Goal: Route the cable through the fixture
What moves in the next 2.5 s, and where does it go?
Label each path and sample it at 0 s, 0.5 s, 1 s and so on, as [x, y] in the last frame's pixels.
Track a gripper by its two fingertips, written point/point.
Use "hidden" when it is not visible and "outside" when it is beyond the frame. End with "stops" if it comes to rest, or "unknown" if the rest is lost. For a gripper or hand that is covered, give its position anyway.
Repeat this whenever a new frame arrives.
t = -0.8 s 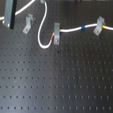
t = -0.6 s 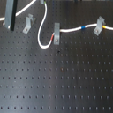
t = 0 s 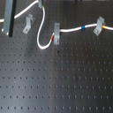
white cable with colored bands: [44, 48] [45, 47] [46, 43] [47, 38] [48, 36] [50, 35]
robot gripper: [40, 8]/[42, 6] [37, 8]/[38, 6] [31, 7]/[33, 5] [24, 5]/[26, 3] [22, 8]/[24, 7] [22, 13]/[24, 11]

